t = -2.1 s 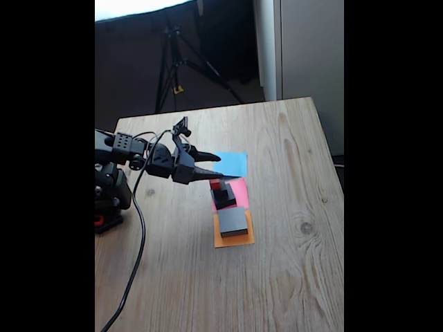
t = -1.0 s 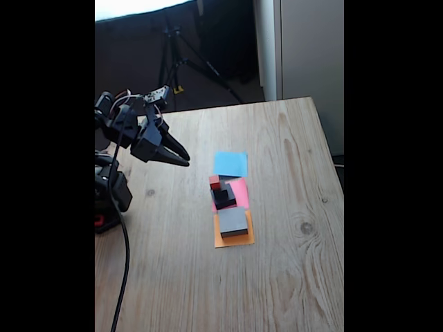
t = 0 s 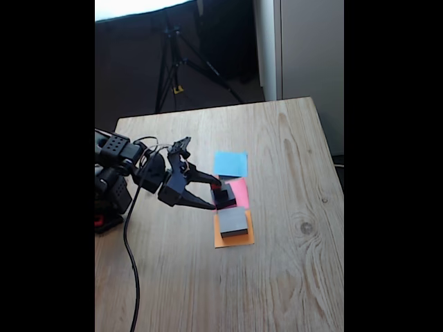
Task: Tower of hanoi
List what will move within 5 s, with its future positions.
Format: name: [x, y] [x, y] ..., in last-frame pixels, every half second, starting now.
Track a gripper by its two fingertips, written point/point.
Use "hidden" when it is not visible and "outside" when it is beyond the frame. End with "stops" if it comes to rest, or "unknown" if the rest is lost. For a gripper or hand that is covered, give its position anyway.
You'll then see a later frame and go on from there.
black robot gripper: [215, 207]/[221, 183] [228, 218]/[233, 185] [234, 222]/[237, 190] [228, 228]/[233, 196] [225, 234]/[230, 198] [227, 236]/[233, 199] [226, 239]/[232, 201] [224, 242]/[232, 202] stops

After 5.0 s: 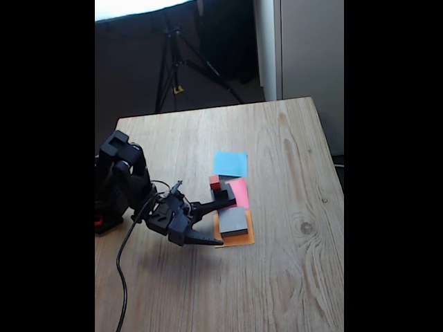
black robot gripper: [224, 243]/[232, 202] [223, 243]/[232, 202] [223, 244]/[232, 202] [224, 244]/[232, 202] [226, 245]/[233, 202] [227, 244]/[233, 202] [228, 243]/[233, 203] [229, 244]/[233, 205] [229, 243]/[234, 209] [231, 243]/[236, 208] [233, 242]/[237, 209]

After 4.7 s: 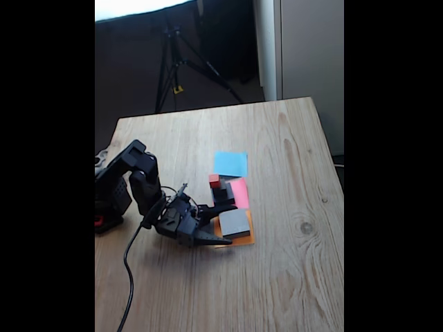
large gray square block: [235, 224] [235, 225] [235, 226] [238, 228] [243, 231] [243, 231] [245, 228] [246, 225] [250, 220] [262, 205] [262, 167]
black robot gripper: [233, 242]/[237, 208] [233, 242]/[237, 210] [232, 241]/[237, 211] [232, 241]/[238, 213] [233, 241]/[239, 215] [233, 241]/[239, 215] [234, 238]/[241, 212] [236, 234]/[243, 208] [239, 227]/[246, 202] [251, 212]/[256, 186] [253, 174]/[254, 147]

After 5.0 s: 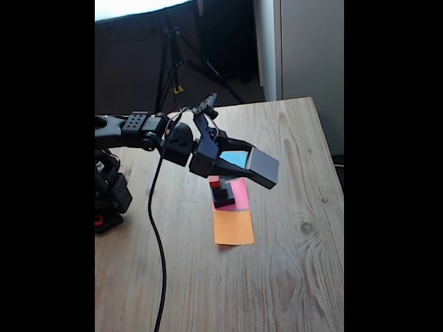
large gray square block: [262, 167] [213, 111] [206, 118] [199, 124] [208, 140] [217, 156] [220, 161] [222, 165] stops
black robot gripper: [253, 174]/[254, 147] [208, 116]/[206, 95] [204, 121]/[199, 105] [199, 127]/[193, 116] [209, 144]/[201, 131] [219, 160]/[208, 146] [222, 164]/[210, 149] [224, 167]/[207, 147] [226, 164]/[212, 147] [227, 150]/[222, 143] [204, 136]/[202, 132]

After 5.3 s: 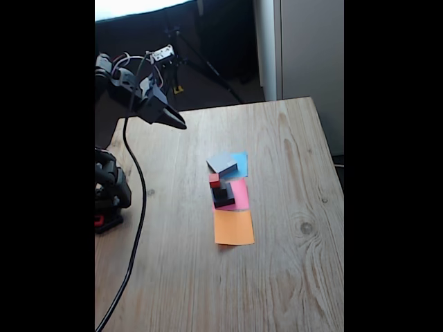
black robot gripper: [186, 128]/[185, 124] [186, 142]/[186, 131] [207, 161]/[206, 141] [218, 180]/[212, 153] [215, 186]/[210, 160] [217, 179]/[210, 154] [214, 193]/[207, 167] [217, 190]/[210, 165] [218, 187]/[212, 162] [218, 186]/[214, 166] [217, 187]/[217, 170]

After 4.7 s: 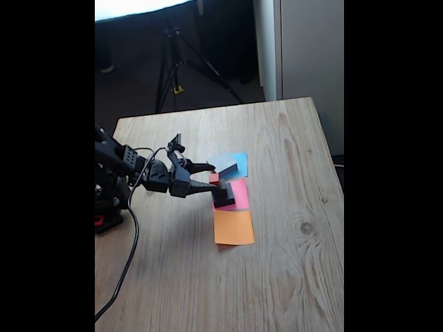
small red cube: [215, 181] [215, 181] [215, 181] [215, 181] [215, 181] [215, 180] [217, 169] [212, 146] [190, 111] [199, 128] [208, 145]
black robot gripper: [217, 187]/[215, 168] [217, 187]/[217, 172] [217, 186]/[217, 172] [217, 186]/[217, 172] [217, 185]/[217, 172] [217, 185]/[217, 172] [221, 174]/[218, 162] [216, 152]/[213, 140] [195, 118]/[191, 106] [204, 134]/[199, 123] [213, 150]/[207, 139]

